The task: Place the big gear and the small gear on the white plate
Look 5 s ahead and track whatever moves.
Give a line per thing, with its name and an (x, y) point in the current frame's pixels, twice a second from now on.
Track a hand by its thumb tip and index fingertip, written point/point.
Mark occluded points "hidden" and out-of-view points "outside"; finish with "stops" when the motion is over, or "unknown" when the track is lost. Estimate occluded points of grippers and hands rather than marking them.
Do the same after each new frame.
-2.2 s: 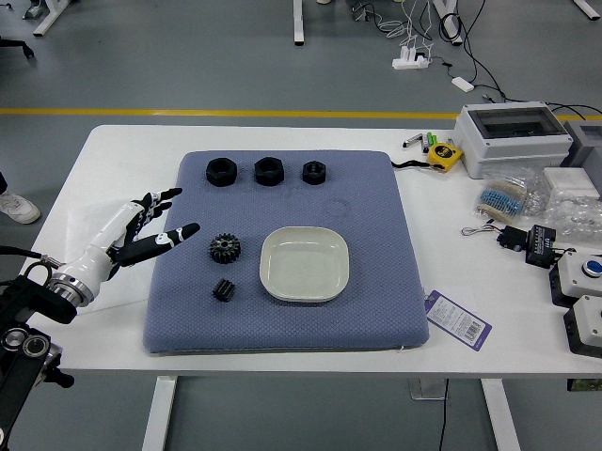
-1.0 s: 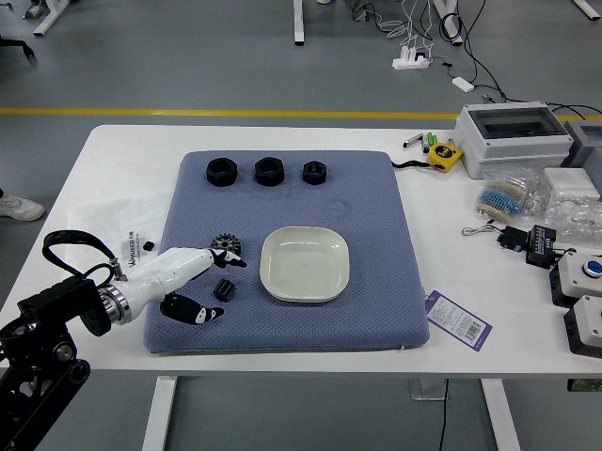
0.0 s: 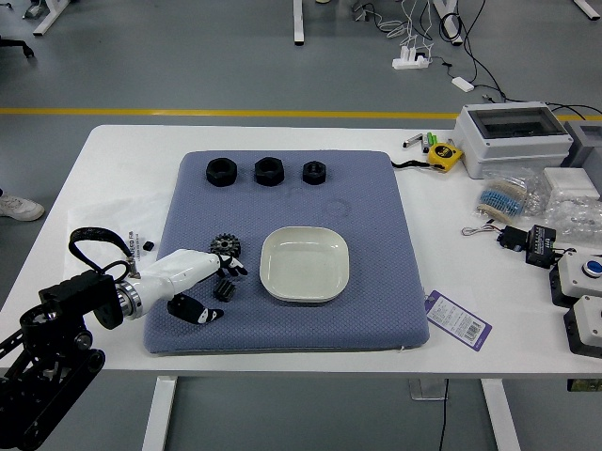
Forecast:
small black gear: (224, 290) (223, 294) (221, 297) (239, 286) (293, 263) (301, 261) (280, 271) (276, 273) stops
white and black robot hand: (222, 313)/(245, 273) (216, 308)/(234, 286) (214, 310)/(233, 288) (233, 300)/(252, 277) (288, 277)/(307, 255) (299, 252)/(320, 215) (280, 251)/(300, 195) (236, 256)/(259, 204) (224, 265)/(248, 219) (226, 265)/(245, 233) (222, 264)/(238, 241)

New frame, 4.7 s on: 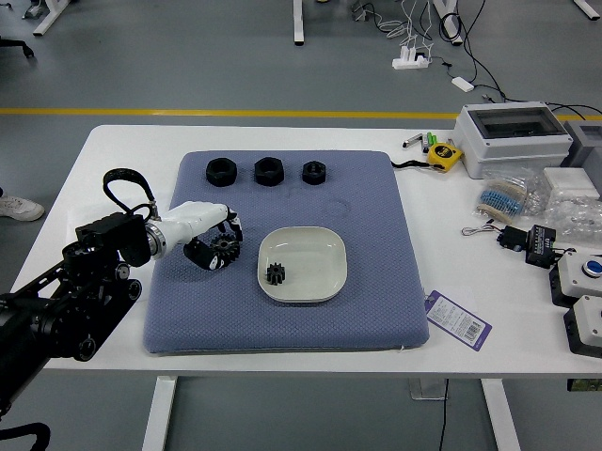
big black gear: (225, 248) (223, 251) (222, 250) (223, 238) (258, 223) (296, 243) (305, 262) (306, 269) stops
white and black robot hand: (224, 262)/(240, 239) (221, 266)/(237, 242) (220, 265)/(237, 241) (219, 252)/(238, 227) (253, 238)/(275, 211) (291, 260)/(314, 234) (301, 268)/(327, 232) (307, 257)/(324, 208) (285, 197)/(282, 150) (230, 140)/(214, 109) (167, 157)/(152, 139)

